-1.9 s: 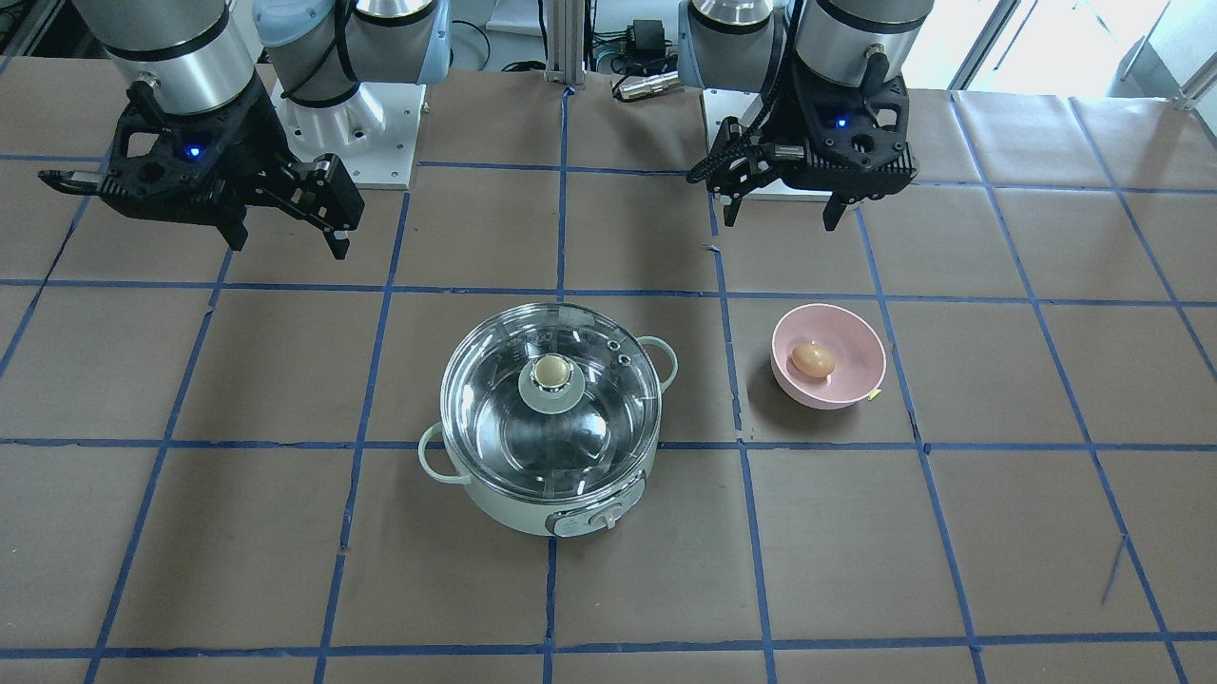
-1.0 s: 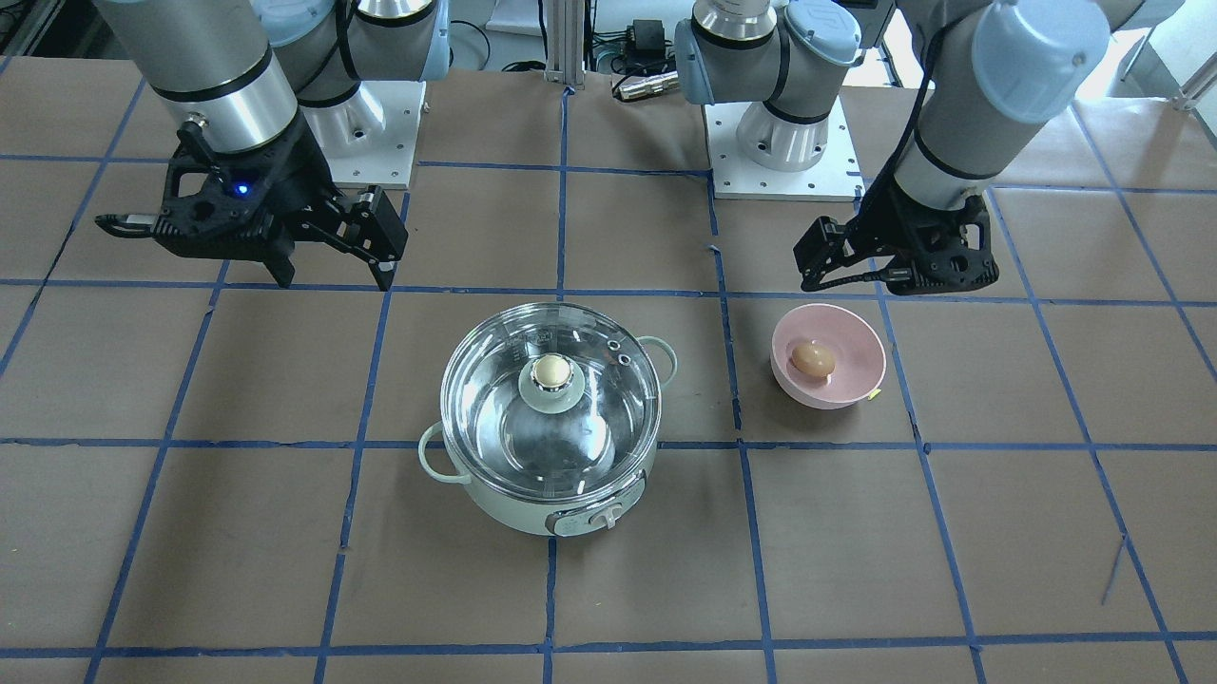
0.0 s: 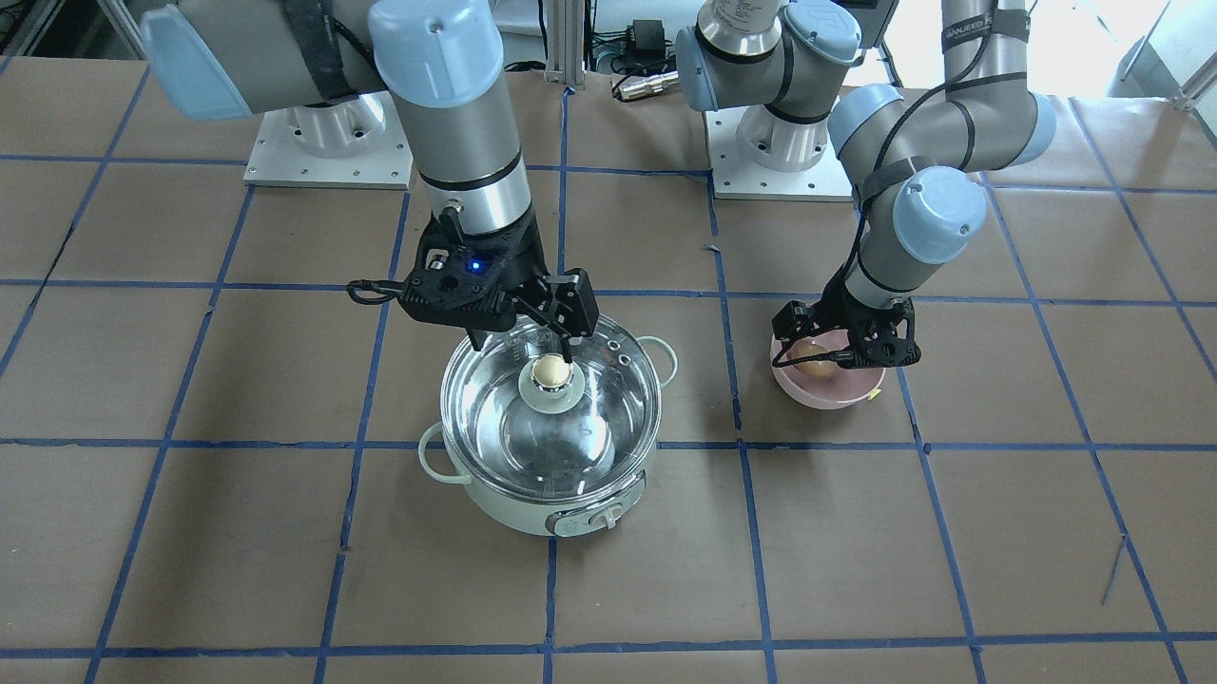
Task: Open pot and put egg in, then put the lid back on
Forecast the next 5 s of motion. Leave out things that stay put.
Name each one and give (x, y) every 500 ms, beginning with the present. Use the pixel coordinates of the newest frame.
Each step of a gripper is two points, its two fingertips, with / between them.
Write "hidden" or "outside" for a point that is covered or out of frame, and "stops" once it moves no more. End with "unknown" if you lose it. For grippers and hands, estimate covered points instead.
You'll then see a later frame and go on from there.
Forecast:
glass pot lid with knob: (551, 401) (551, 401) (551, 401) (551, 401) (550, 402) (536, 403) (466, 401) (396, 400) (325, 387) (250, 354) (229, 340)
robot's left gripper: (847, 340)/(786, 344) (844, 343)/(784, 346) (844, 344)/(785, 348) (848, 346)/(790, 350) (848, 349)/(790, 354) (845, 354)/(789, 359) (843, 355)/(789, 359) (840, 356)/(788, 360) (827, 358)/(796, 361) (829, 359)/(799, 362) (841, 362)/(809, 365)
robot's right gripper: (563, 358)/(480, 346) (583, 381)/(504, 370) (584, 385)/(511, 374) (585, 384)/(525, 377) (573, 385)/(530, 381) (560, 389)/(516, 384) (553, 383)/(507, 378) (478, 379)/(429, 373) (327, 371)/(275, 362) (251, 328)/(194, 321) (244, 314)/(186, 308)

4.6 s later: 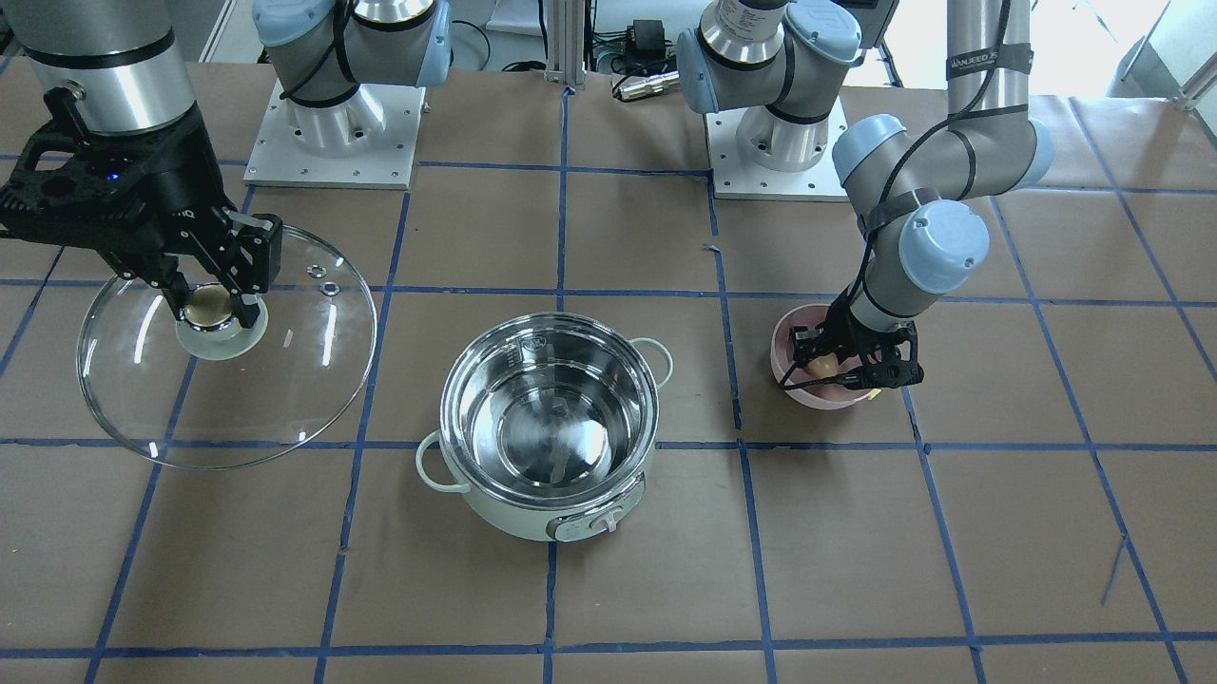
glass pot lid with knob: (228, 344) (229, 338) (230, 332) (232, 331) (232, 331) (232, 331) (251, 333) (327, 344) (403, 354) (470, 364) (511, 374)
brown egg: (821, 363) (808, 352) (782, 345) (627, 378) (577, 400) (568, 417) (565, 427) (583, 420) (600, 412) stops
robot's left gripper: (831, 359)/(800, 362) (845, 357)/(811, 359) (797, 336)/(756, 338) (632, 364)/(588, 363) (576, 418)/(535, 416) (579, 420)/(532, 416) (616, 383)/(535, 373) (718, 259)/(629, 249) (829, 204)/(741, 197) (851, 198)/(762, 192) (854, 201)/(764, 196)
robot's right gripper: (245, 322)/(188, 316) (246, 312)/(188, 307) (248, 311)/(191, 305) (248, 310)/(190, 304) (247, 310)/(190, 305) (247, 310)/(189, 304) (248, 310)/(191, 304) (274, 312)/(218, 308) (392, 324)/(340, 324) (515, 342)/(466, 346) (561, 352)/(514, 357)

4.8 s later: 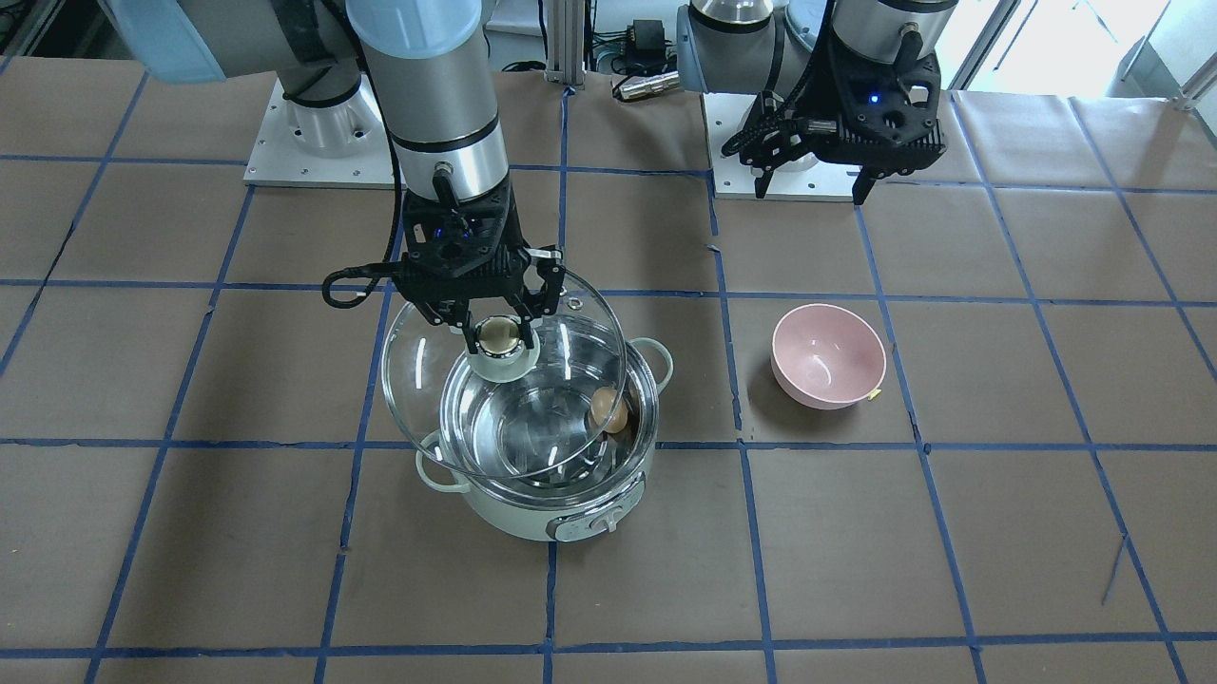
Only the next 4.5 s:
glass pot lid with knob: (504, 369) (521, 381) (538, 393) (546, 401) stops
robot's right gripper: (547, 349)/(499, 353) (565, 360)/(519, 365) (567, 371)/(522, 377) (570, 383)/(525, 389) (570, 386)/(525, 392) (573, 387)/(520, 394) (581, 383)/(511, 392) (579, 396)/(508, 406) (537, 424)/(462, 431) (393, 394)/(306, 394)

